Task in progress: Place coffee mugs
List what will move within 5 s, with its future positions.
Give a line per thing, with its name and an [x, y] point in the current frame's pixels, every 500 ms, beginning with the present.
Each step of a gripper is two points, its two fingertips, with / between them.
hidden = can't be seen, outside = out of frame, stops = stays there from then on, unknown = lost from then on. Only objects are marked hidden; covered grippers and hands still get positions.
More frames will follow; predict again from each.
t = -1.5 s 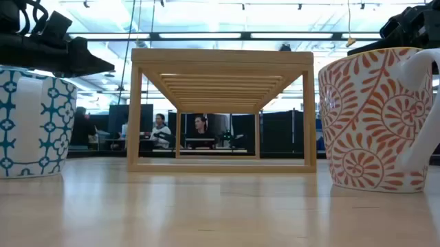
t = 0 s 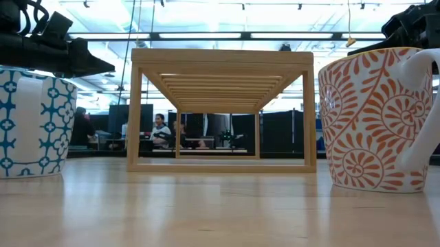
robot's left gripper: [112, 69]/[115, 68] [112, 69]/[115, 68] [120, 62]/[119, 60] [114, 55]/[109, 51] stops
robot's right gripper: [344, 59]/[336, 68] [344, 54]/[335, 63] [352, 35]/[339, 47] outside outside outside [389, 12]/[399, 34] [410, 31]/[420, 50] outside outside outside

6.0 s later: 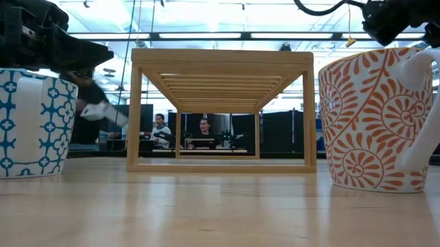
yellow faceted mug: hidden hidden hidden hidden hidden [422, 30] [362, 17] [308, 10] [285, 13] [272, 20] [260, 25]
robot's left gripper: [114, 56]/[109, 53] [114, 57]/[109, 53] [114, 57]/[109, 53] [114, 57]/[109, 53] [114, 57]/[109, 53] [114, 57]/[109, 53] [114, 56]/[109, 53] [114, 56]/[109, 53] [111, 22]/[106, 18] [123, 4]/[121, 0] outside
robot's right gripper: outside outside outside outside outside [407, 26]/[410, 28] [340, 25]/[344, 27] [301, 25]/[304, 26] [289, 31]/[292, 31] [285, 39]/[288, 40] [265, 45]/[267, 45]

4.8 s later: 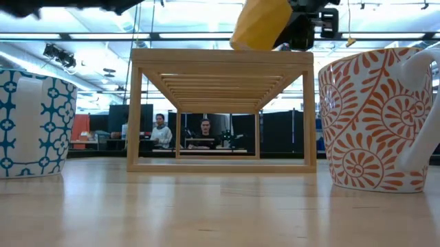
yellow faceted mug: [262, 24] [258, 26] [255, 28] [255, 28] [257, 28] [261, 30] [265, 33] [265, 34] [265, 34] [263, 36] [259, 38]
robot's left gripper: outside outside outside [228, 7]/[222, 8] [192, 49]/[187, 47] [173, 30]/[170, 28] [181, 51]/[179, 50] stops
robot's right gripper: [270, 43]/[273, 44] [264, 47]/[267, 48] [264, 47]/[267, 48] [264, 47]/[267, 48] [265, 47]/[268, 48] [270, 50]/[273, 51] [273, 54]/[276, 54] [272, 54]/[275, 55] [272, 54]/[275, 55] [270, 53]/[273, 54] [265, 52]/[271, 53]

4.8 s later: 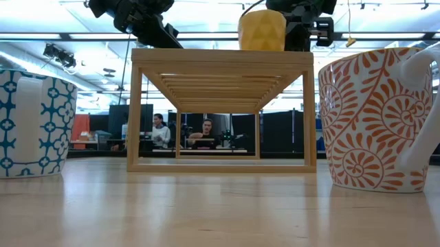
yellow faceted mug: [262, 37] [255, 38] [257, 40] [257, 40] [257, 40] [258, 40] [257, 39] [256, 38] [254, 37] [253, 41] [252, 44]
robot's left gripper: [184, 52]/[182, 51] [184, 52]/[182, 51] [184, 52]/[182, 51] [184, 51]/[182, 49] [204, 36]/[202, 33] [235, 34]/[235, 32] [235, 39]/[236, 37] [228, 45]/[230, 44] [232, 32]/[233, 29] [231, 38]/[232, 35] [221, 53]/[223, 52]
robot's right gripper: [267, 52]/[272, 53] [259, 50]/[264, 52] [260, 52]/[265, 54] [274, 40]/[278, 43] [296, 41]/[298, 45] [282, 60]/[284, 62] [274, 57]/[275, 61] [274, 51]/[275, 55] [274, 47]/[275, 52] [276, 44]/[276, 49] [282, 33]/[282, 39]

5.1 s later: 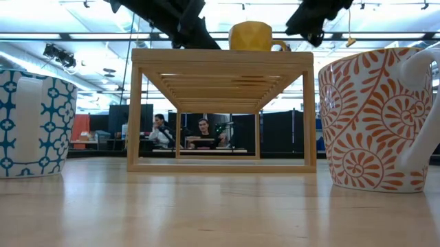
yellow faceted mug: [252, 44] [252, 44] [252, 44] [252, 44] [252, 44] [251, 44] [250, 45] [243, 37] hidden hidden hidden
robot's left gripper: [221, 54]/[222, 53] [220, 55]/[222, 54] [220, 55]/[222, 54] [220, 55]/[222, 54] [220, 54]/[222, 54] [220, 55]/[222, 54] [203, 52]/[204, 51] [195, 42]/[196, 41] stops
robot's right gripper: [288, 28]/[287, 33] [292, 45]/[291, 47] [292, 56]/[291, 58] [292, 53]/[291, 57] [282, 56]/[280, 61] [276, 53]/[275, 57] [273, 53]/[273, 55] [264, 50]/[265, 51] [263, 76]/[264, 76] stops

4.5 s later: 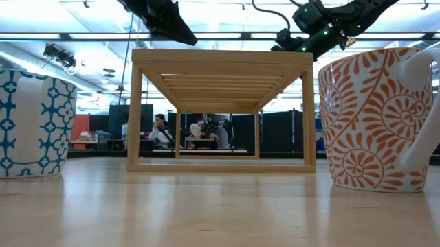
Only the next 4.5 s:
robot's left gripper: [195, 42]/[196, 41] [195, 42]/[196, 41] [195, 42]/[196, 41] [195, 42]/[196, 41] [195, 43]/[196, 41] [196, 42]/[197, 40] [196, 41]/[197, 40] [187, 33]/[187, 28] [145, 9]/outside outside
robot's right gripper: [266, 79]/[267, 79] [265, 77]/[266, 78] [262, 74]/[263, 75] [260, 72]/[262, 74] [259, 71]/[262, 75] [260, 67]/[264, 71] [270, 53]/[273, 58] [282, 36]/[286, 43] [286, 38]/[287, 47] [287, 35]/[287, 45]

